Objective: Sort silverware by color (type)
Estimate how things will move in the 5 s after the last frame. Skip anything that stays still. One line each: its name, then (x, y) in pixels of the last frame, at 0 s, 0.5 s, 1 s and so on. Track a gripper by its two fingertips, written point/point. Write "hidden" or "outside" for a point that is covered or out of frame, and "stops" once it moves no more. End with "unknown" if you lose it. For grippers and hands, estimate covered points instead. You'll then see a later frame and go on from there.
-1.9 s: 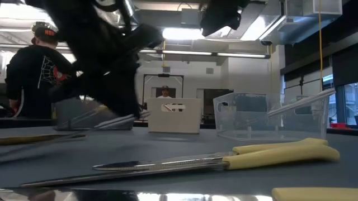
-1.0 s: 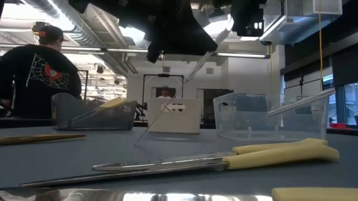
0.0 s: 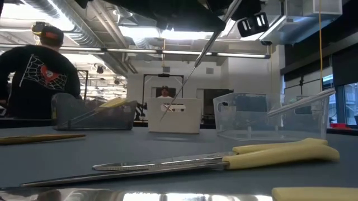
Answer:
clear-handled knife: (201, 58) (201, 58) (201, 58) (201, 57) (195, 55) (190, 53) (188, 51) (203, 43) (226, 39) (262, 45) (276, 63)
robot's left gripper: (220, 27)/(222, 26) (220, 27)/(222, 26) (220, 27)/(222, 26) (220, 26)/(222, 26) (220, 26)/(221, 25) (220, 26)/(222, 25) (221, 25)/(223, 24) (219, 26)/(224, 22) (213, 20)/(220, 14) (210, 9)/(217, 1) (209, 13)/(216, 7)
robot's right gripper: (222, 0)/(227, 14) outside/(228, 10) (227, 0)/(233, 14) (227, 2)/(234, 17) (231, 13)/(233, 16) (231, 16)/(232, 18) (230, 16)/(231, 18) (233, 10)/(234, 12) (272, 1)/(273, 3) (308, 6)/(308, 7) (320, 31)/(321, 32)

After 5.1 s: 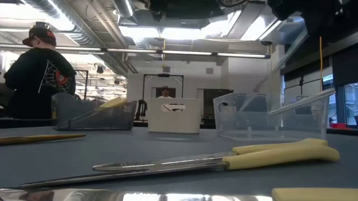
clear-handled knife: (278, 67) (275, 80) (273, 84) (276, 91) (283, 108) stops
robot's left gripper: (208, 14)/(216, 7) (208, 14)/(216, 7) (208, 14)/(216, 8) (208, 14)/(216, 8) (208, 15)/(216, 8) (192, 5)/outside (154, 15)/outside (105, 36)/(101, 15) (102, 33)/(96, 11) (104, 34)/(100, 12) (105, 34)/(102, 13)
robot's right gripper: (315, 34)/(316, 35) (312, 57)/(312, 57) (303, 63)/(305, 65) (301, 63)/(304, 66) (300, 61)/(306, 68) (289, 61)/(294, 68) (245, 2)/(247, 18) outside/(268, 0) outside outside outside

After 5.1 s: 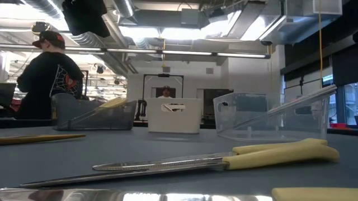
yellow-handled knife: (196, 196) (196, 196) (196, 196) (245, 197) (318, 199) (291, 196) (225, 157) (157, 71) (98, 5) (74, 14) (66, 10)
robot's left gripper: (107, 35)/(104, 14) (108, 35)/(106, 15) (108, 35)/(106, 15) (109, 35)/(106, 16) (109, 35)/(106, 16) (109, 35)/(106, 16) (112, 31)/(110, 10) (114, 13)/outside outside outside outside
robot's right gripper: outside outside outside outside outside outside outside (268, 26)/(253, 29) outside (134, 14)/(130, 10) (123, 9)/(119, 4)

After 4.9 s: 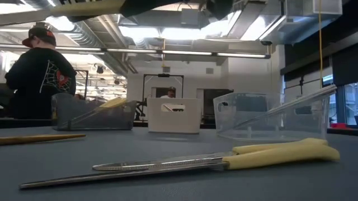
yellow-handled knife: (67, 11) (61, 6) hidden hidden hidden hidden hidden (73, 20) (91, 38) (113, 49) (122, 53)
robot's left gripper: outside outside outside (101, 2)/outside outside outside outside (124, 11)/(124, 3) (134, 32)/(135, 26) (148, 48)/(149, 44) (145, 37)/(146, 34)
robot's right gripper: (123, 9)/(119, 4) (122, 8)/(118, 2) outside outside outside outside outside (129, 0)/outside (153, 22)/(149, 13) (190, 50)/(185, 43) (209, 69)/(202, 64)

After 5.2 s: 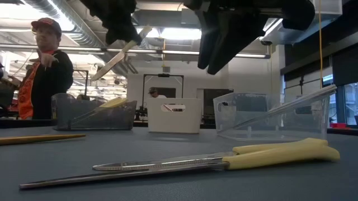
yellow-handled knife: (122, 54) (111, 84) (101, 99) (99, 103) (97, 106) (96, 109) stops
robot's left gripper: (140, 43)/(141, 41) (127, 77)/(128, 76) (116, 95)/(117, 94) (110, 100)/(112, 99) (109, 100)/(113, 99) (109, 100)/(113, 99) (110, 92)/(114, 90) (113, 69)/(116, 64) (123, 42)/(124, 33) (131, 13)/(130, 1) (147, 6)/outside
robot's right gripper: (210, 72)/(203, 68) (200, 69)/(193, 65) (199, 69)/(193, 65) (196, 67)/(189, 63) (196, 67)/(189, 63) (201, 69)/(194, 66) (222, 77)/(214, 73) (230, 79)/(221, 75) (256, 67)/(246, 65) (280, 29)/(270, 30) (297, 31)/(285, 35)

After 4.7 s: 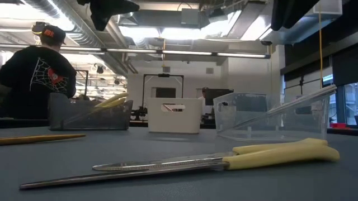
yellow-handled knife: (221, 155) (221, 155) (221, 155) (221, 155) (221, 153) (217, 148) (208, 138) (199, 127) (174, 94) (145, 30) (147, 7)
yellow-handled knife: (207, 166) (207, 166) (207, 166) (207, 166) (207, 166) (205, 166) (199, 167) (194, 168) (190, 168) stops
robot's left gripper: (138, 7)/outside (150, 8)/outside (150, 11)/outside (150, 11)/outside (150, 14)/outside (150, 14)/outside (150, 14)/outside (150, 14)/outside (150, 14)/outside (151, 13)/outside (142, 2)/outside
robot's right gripper: (286, 26)/(277, 29) (308, 50)/(293, 53) (320, 99)/(302, 100) (311, 122)/(295, 121) (315, 132)/(296, 129) (322, 158)/(301, 152) (314, 156)/(304, 153) (307, 152)/(298, 149) (252, 110)/(247, 108) (188, 48)/(185, 46) (163, 20)/(161, 18)

